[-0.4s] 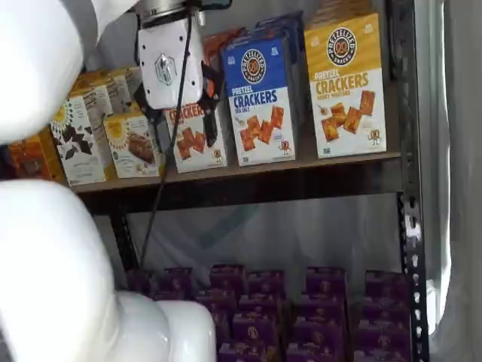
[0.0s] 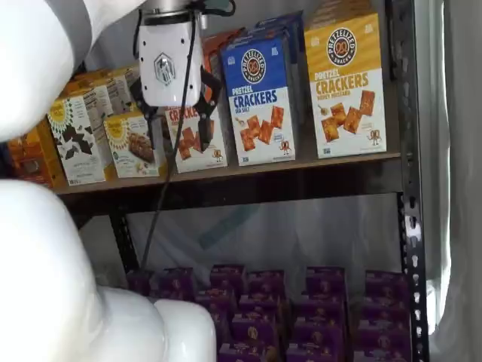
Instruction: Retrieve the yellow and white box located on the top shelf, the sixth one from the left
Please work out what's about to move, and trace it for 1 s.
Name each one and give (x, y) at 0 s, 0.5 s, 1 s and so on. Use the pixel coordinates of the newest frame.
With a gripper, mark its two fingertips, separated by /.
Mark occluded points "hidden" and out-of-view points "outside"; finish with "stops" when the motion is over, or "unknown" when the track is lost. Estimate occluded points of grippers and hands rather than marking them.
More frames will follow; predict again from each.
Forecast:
gripper: (160, 144)/(203, 146) (181, 131)/(225, 128) (214, 107)/(257, 100)

